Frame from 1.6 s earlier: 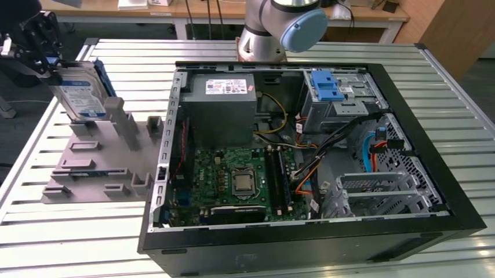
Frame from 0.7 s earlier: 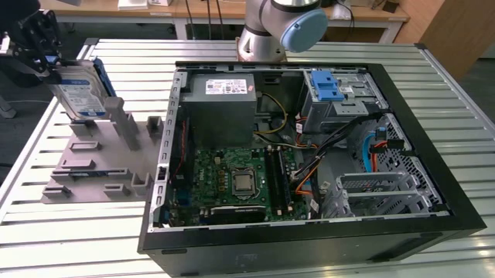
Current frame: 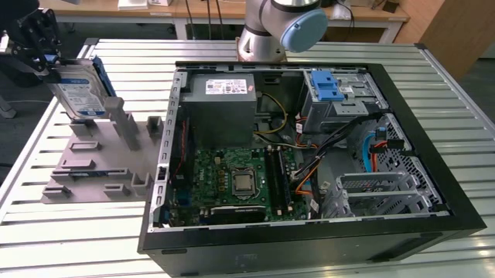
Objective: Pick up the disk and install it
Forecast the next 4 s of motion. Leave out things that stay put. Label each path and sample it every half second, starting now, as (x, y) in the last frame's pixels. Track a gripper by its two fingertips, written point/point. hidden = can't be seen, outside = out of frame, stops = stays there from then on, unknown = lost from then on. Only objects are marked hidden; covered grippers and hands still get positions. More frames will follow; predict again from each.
hard disk in blue caddy: (84, 90) (84, 89) (84, 88) (83, 86) (82, 85) (82, 84) (81, 83) (80, 81) (77, 75)
gripper: (62, 73)/(56, 83) (62, 73)/(56, 82) (61, 72)/(55, 81) (61, 70)/(54, 80) (60, 69)/(54, 79) (59, 68)/(53, 78) (58, 67)/(52, 76) (58, 66)/(51, 75) (53, 58)/(46, 67)

